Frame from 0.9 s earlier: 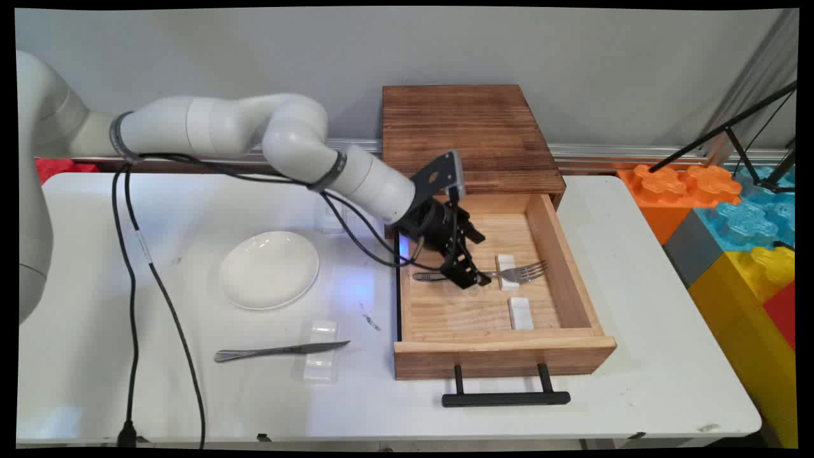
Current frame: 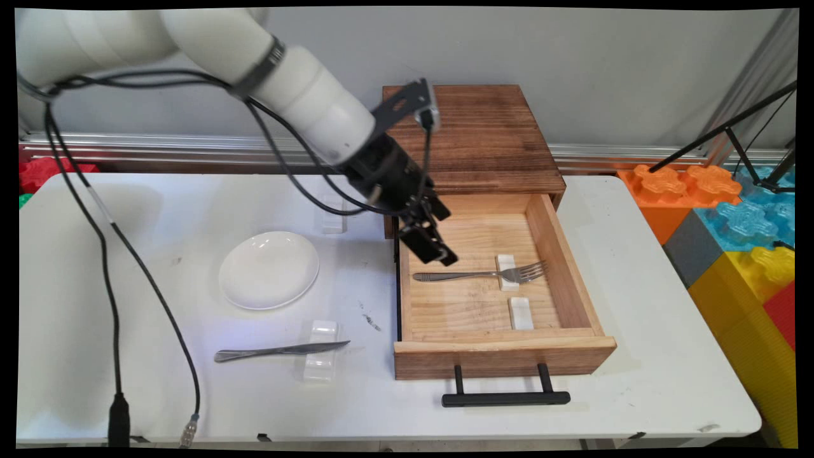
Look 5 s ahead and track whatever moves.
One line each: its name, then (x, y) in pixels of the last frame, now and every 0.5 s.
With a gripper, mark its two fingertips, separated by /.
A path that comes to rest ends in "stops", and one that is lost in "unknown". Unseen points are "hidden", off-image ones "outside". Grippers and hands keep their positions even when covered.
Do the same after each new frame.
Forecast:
silver table knife: (282, 351) (282, 351) (282, 351) (282, 351) (282, 351) (282, 351) (282, 351) (282, 351) (282, 351) (280, 341) (278, 330)
black robot gripper: (453, 261)/(445, 215) (380, 265)/(377, 216) (303, 285)/(309, 233) (265, 318)/(275, 263) (255, 338)/(266, 283) (261, 350)/(271, 297) (266, 362)/(275, 311) (271, 366)/(279, 316) (275, 369)/(282, 319) (275, 354)/(281, 321) (276, 339)/(279, 323)

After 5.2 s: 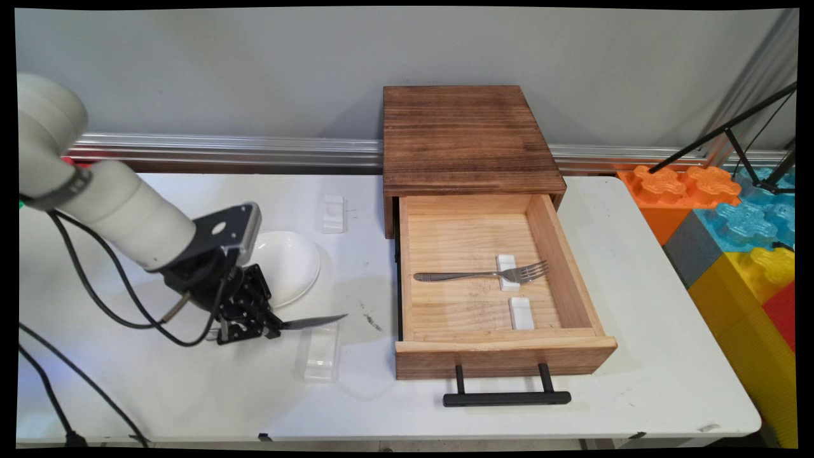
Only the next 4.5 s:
silver table knife: (277, 326) (295, 296) (360, 271) (431, 266) (483, 273) (500, 290) (501, 300) (500, 308) (496, 312) (492, 317)
black robot gripper: (276, 333)/(279, 323) (294, 305)/(296, 293) (357, 280)/(360, 268) (428, 275)/(430, 263) (480, 282)/(479, 270) (499, 297)/(497, 286) (500, 309)/(499, 298) (500, 316)/(499, 306) (497, 322)/(494, 306) (499, 331)/(493, 300)

